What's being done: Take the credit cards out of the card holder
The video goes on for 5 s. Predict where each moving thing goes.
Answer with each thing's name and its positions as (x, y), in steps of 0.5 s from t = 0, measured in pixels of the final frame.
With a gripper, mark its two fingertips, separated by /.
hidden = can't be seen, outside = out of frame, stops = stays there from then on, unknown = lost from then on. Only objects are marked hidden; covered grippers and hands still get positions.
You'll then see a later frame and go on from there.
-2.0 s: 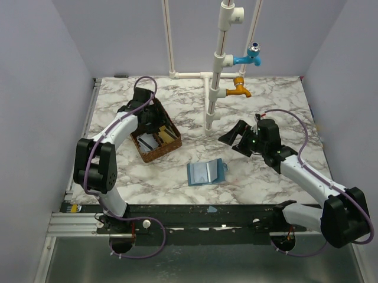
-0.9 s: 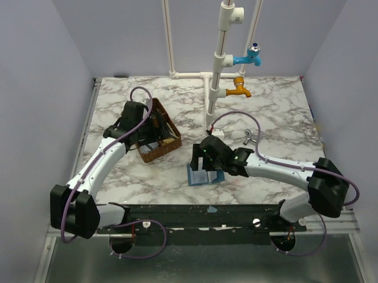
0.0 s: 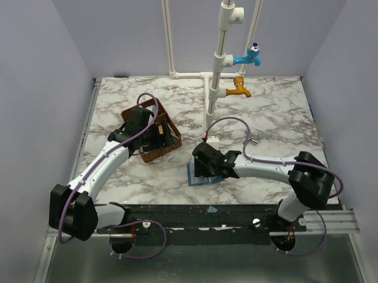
robot's left gripper: (161, 147)/(175, 143) (161, 147)/(176, 144) (166, 150)/(179, 147) (182, 157)/(183, 157) (189, 163)/(189, 163) (195, 163)/(195, 163) (197, 168)/(197, 168) (198, 172)/(198, 172) (204, 167)/(204, 167) (211, 170)/(211, 170) (209, 163)/(209, 163)
robot's right gripper: (196, 172)/(208, 171) (200, 172)/(206, 172) (204, 171)/(204, 171) (205, 171)/(205, 171) (204, 171)/(204, 171) (204, 172)/(204, 172) (204, 172)/(204, 172) (204, 171)/(205, 172) (205, 162)/(217, 165) (213, 159)/(225, 162) (207, 160)/(218, 163)

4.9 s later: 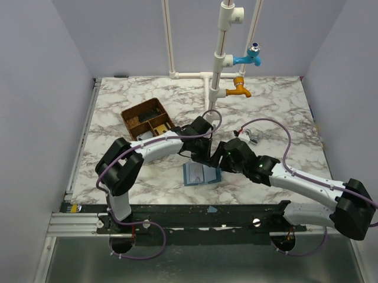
robot's left gripper: (210, 165)/(210, 165) (195, 166)/(195, 166) (187, 172)/(187, 172) (190, 171)/(190, 171) (192, 169)/(192, 169) (195, 169)/(195, 169) (195, 169)/(195, 169) stops
robot's right gripper: (209, 160)/(220, 163) (201, 164)/(210, 167) (194, 167)/(202, 169) (198, 168)/(205, 171) (202, 169)/(206, 171) (203, 170)/(205, 171) (205, 171)/(205, 171) stops

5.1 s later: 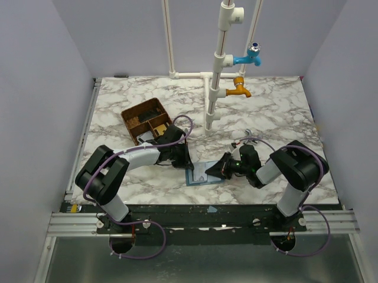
light grey credit card: (200, 173) (200, 173) (204, 171) (207, 170) (211, 170) (213, 169) (213, 165) (209, 158) (207, 153) (205, 150) (196, 151)
robot's left gripper: (193, 167)/(193, 167) (192, 167)/(192, 167) (188, 168)/(188, 168) (188, 168)/(188, 168) (188, 167)/(188, 167) (187, 168)/(187, 168) (186, 160)/(190, 160) (187, 157)/(202, 155) (198, 158)/(207, 152) (206, 150)/(206, 150) (199, 155)/(199, 155)
robot's right gripper: (206, 172)/(207, 172) (207, 172)/(207, 172) (212, 170)/(212, 170) (214, 170)/(214, 170) (218, 169)/(218, 169) (220, 167)/(220, 167) (219, 163)/(219, 163) (215, 155)/(215, 155) (211, 150)/(211, 150) (211, 150)/(211, 150) (211, 142)/(218, 150)

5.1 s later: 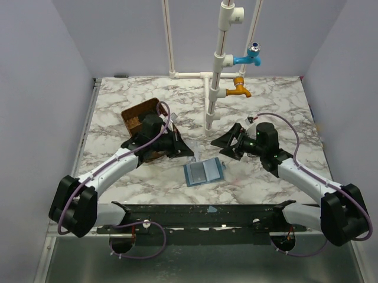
light grey credit card: (193, 151) (161, 136) (153, 140) (148, 142) (148, 143) (148, 143) (148, 143) hidden hidden hidden hidden
robot's left gripper: (193, 153)/(193, 153) (164, 139)/(164, 139) (149, 136)/(149, 136) (141, 141)/(155, 135) (138, 136)/(156, 128) (148, 137)/(166, 131) (150, 145)/(169, 140) (151, 146)/(170, 142) (152, 146)/(171, 142) (158, 151)/(176, 147) (168, 158)/(180, 156)
robot's right gripper: (212, 143)/(220, 151) (214, 145)/(225, 153) (213, 146)/(224, 153) (213, 146)/(225, 153) (214, 144)/(227, 150) (199, 152)/(215, 153) (193, 171)/(209, 169) (194, 171)/(206, 169) (194, 172)/(205, 170) (200, 171)/(201, 171) (203, 171)/(203, 171)

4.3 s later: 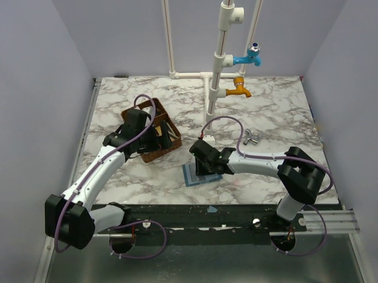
robot's left gripper: (155, 148)/(173, 145) (163, 156)/(179, 153) (177, 161)/(181, 160) (189, 166)/(189, 166) (191, 168)/(191, 168) (196, 168)/(196, 168) (201, 167)/(201, 167) (210, 168)/(210, 168) (207, 162)/(207, 162) (190, 164)/(190, 164) (189, 166)/(189, 166)
robot's right gripper: (197, 171)/(203, 170) (202, 171)/(202, 171) (203, 171)/(203, 171) (203, 172)/(203, 172) (202, 172)/(202, 172) (202, 171)/(203, 171) (205, 161)/(214, 164) (216, 159)/(226, 162) (214, 162)/(224, 165) (204, 162)/(214, 164) (199, 166)/(208, 168)

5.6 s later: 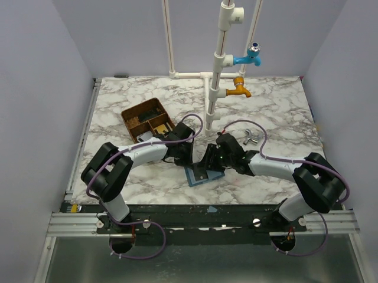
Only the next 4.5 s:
robot's right gripper: (198, 166)/(206, 168) (202, 169)/(207, 171) (206, 170)/(209, 171) stops

